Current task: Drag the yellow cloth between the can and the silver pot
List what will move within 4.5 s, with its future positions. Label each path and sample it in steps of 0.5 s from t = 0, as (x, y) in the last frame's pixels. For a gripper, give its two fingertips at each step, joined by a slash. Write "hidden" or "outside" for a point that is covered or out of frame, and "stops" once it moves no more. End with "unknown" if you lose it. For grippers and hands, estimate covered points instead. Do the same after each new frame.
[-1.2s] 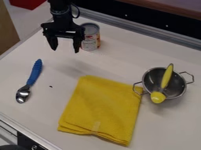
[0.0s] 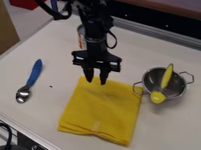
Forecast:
yellow cloth: (102, 109) (102, 109) (101, 101) (103, 89) (110, 76) (115, 68) (117, 62) (119, 56) (117, 55) (117, 60)
black robot gripper: (90, 82)/(103, 85) (97, 100)/(102, 102) (98, 96)/(101, 97) (100, 83)/(104, 84) (106, 71)/(109, 71) (109, 60)/(115, 60) (108, 49)/(121, 49) (108, 39)/(126, 37) (89, 24)/(110, 21) (81, 18)/(102, 17)

